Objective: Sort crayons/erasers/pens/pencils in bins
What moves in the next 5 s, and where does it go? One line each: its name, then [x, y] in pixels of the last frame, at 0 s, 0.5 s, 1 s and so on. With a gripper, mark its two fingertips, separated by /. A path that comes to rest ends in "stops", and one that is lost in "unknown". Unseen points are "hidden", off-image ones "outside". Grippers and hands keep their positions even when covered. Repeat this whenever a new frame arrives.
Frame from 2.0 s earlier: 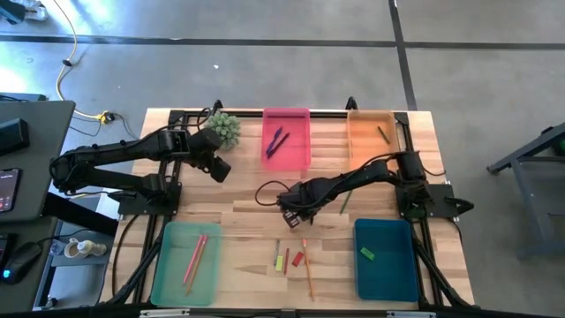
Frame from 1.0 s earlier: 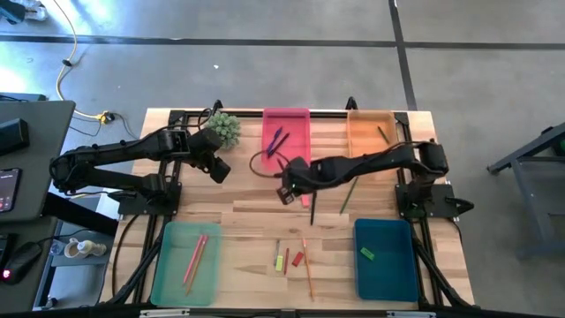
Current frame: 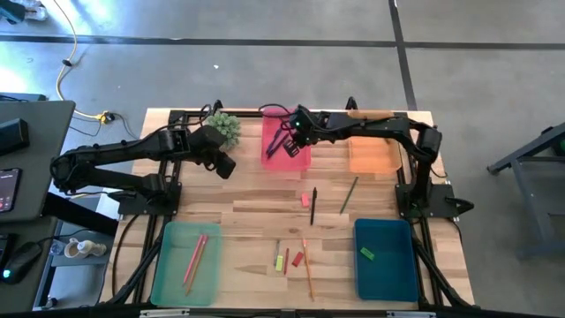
robot's left gripper: [226, 156]/[231, 160] [241, 148]/[245, 152] [242, 150]/[246, 154] [243, 161]/[246, 166] [246, 177]/[248, 182] [254, 169]/[257, 174] [266, 191]/[270, 194] [275, 203]/[280, 206] [268, 224]/[274, 226] [268, 234]/[274, 237] [273, 240]/[278, 242]
robot's right gripper: [294, 140]/[294, 140] [292, 152]/[292, 151] [290, 157]/[294, 154] [299, 164]/[304, 159] [313, 186]/[318, 181] [337, 160]/[341, 154] [359, 138]/[365, 133] stops

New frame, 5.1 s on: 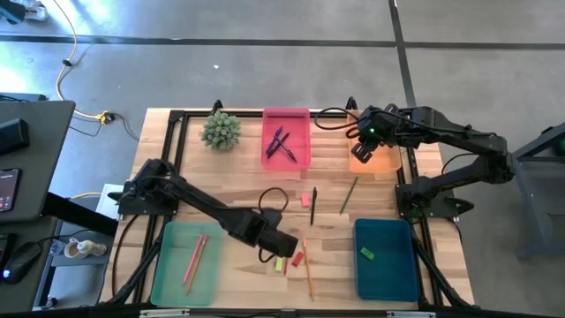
gray crayon: [276, 253] [276, 253] [276, 253] [276, 253] [276, 253] [276, 253] [277, 249] [277, 244] [282, 230] [293, 213] hidden
robot's left gripper: [275, 238]/[281, 241] [281, 235]/[287, 239] [276, 244]/[282, 246] [276, 246]/[282, 248] [269, 247]/[275, 250] [269, 248]/[269, 248] [271, 249]/[271, 249] [279, 246]/[279, 247] [287, 226]/[287, 226] [307, 202]/[307, 203] [330, 187]/[331, 187]
robot's right gripper: [360, 136]/[365, 130] [360, 136]/[365, 130] [360, 136]/[365, 130] [360, 136]/[365, 130] [360, 136]/[365, 130] [370, 127]/[375, 120] [370, 152]/[373, 146] [373, 168]/[376, 163] [375, 173]/[378, 168] [369, 174]/[371, 169] [363, 169]/[364, 165]

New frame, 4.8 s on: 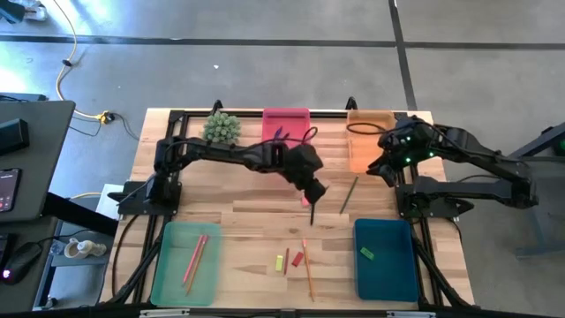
gray crayon: hidden [336, 183] [344, 172] [345, 161] [345, 158] [345, 157] [348, 159] [355, 154] [363, 146] [368, 146] [368, 146]
robot's left gripper: [322, 193]/[322, 193] [339, 180]/[339, 180] [348, 169]/[348, 170] [349, 156]/[349, 156] [348, 152]/[348, 153] [348, 152]/[348, 152] [347, 151]/[347, 155] [329, 156]/[330, 162] [315, 165]/[315, 170] [309, 152]/[311, 157] [298, 140]/[300, 144]
robot's right gripper: [366, 173]/[368, 168] [356, 160]/[357, 156] [353, 153]/[354, 150] [351, 149]/[352, 146] [343, 148]/[345, 146] [344, 147]/[344, 147] [344, 149]/[345, 148] [354, 152]/[354, 152] [362, 137]/[363, 137] [365, 142]/[366, 142] [367, 142]/[367, 142]

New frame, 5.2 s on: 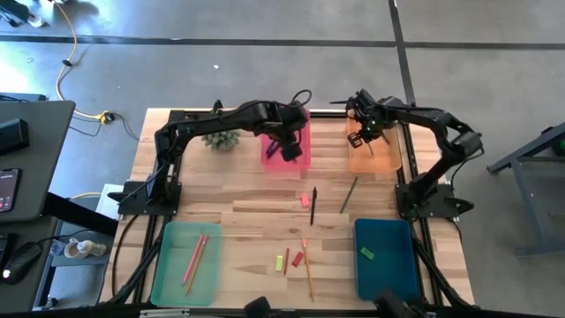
robot's left gripper: [289, 134]/[290, 139] [265, 138]/[268, 142] [253, 141]/[256, 146] [250, 155]/[252, 160] [249, 167]/[251, 172] [248, 180]/[250, 184] [248, 187]/[250, 191] [248, 187]/[250, 191] [248, 186]/[250, 190] stops
robot's right gripper: [364, 141]/[365, 140] [364, 140]/[367, 139] [362, 136]/[366, 134] [350, 130]/[352, 126] [346, 154]/[347, 149] [349, 179]/[348, 174] [353, 194]/[348, 186] [351, 199]/[346, 192] [359, 204]/[355, 196] [354, 199]/[349, 192] [347, 201]/[342, 194]

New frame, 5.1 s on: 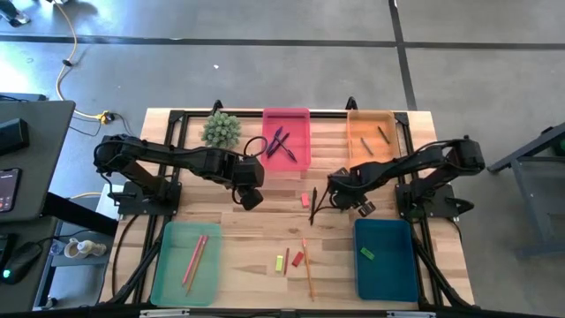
green pencil: [349, 195] [349, 195] [349, 195] hidden hidden hidden hidden [315, 178] [314, 167] [312, 157] [307, 156]
robot's left gripper: [248, 182]/[251, 186] [248, 182]/[251, 186] [248, 183]/[250, 187] [248, 183]/[250, 187] [247, 180]/[252, 189] [254, 187]/[258, 198] [280, 189]/[284, 200] [300, 171]/[304, 182] [308, 155]/[312, 166] [311, 138]/[314, 148] [311, 137]/[314, 146]
robot's right gripper: [349, 201]/[344, 195] [348, 200]/[344, 196] [347, 200]/[347, 200] [347, 200]/[347, 200] [343, 199]/[343, 199] [334, 191]/[334, 191] [320, 186]/[320, 186] [313, 177]/[313, 177] [312, 165]/[312, 165] [311, 153]/[311, 153] [307, 153]/[307, 153]

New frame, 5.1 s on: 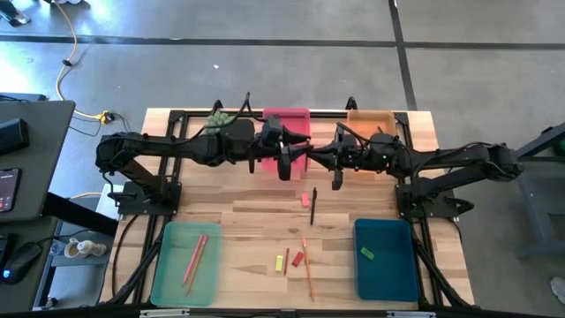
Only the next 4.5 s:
green pencil: [306, 156] [306, 155] [302, 157] [294, 165] [268, 202] [238, 236] [207, 259] [193, 272] [189, 278] [189, 278]
robot's left gripper: [311, 138]/[313, 145] [312, 139]/[312, 139] [310, 137]/[310, 137] [299, 144]/[299, 145] [274, 171]/[275, 171] [250, 209]/[250, 209] [216, 229]/[216, 229] [200, 239]/[201, 239] [195, 247]/[196, 247] [195, 247]/[198, 248]
robot's right gripper: [307, 153]/[307, 153] [307, 149]/[307, 149] [308, 144]/[308, 142] [310, 136]/[312, 129] stops

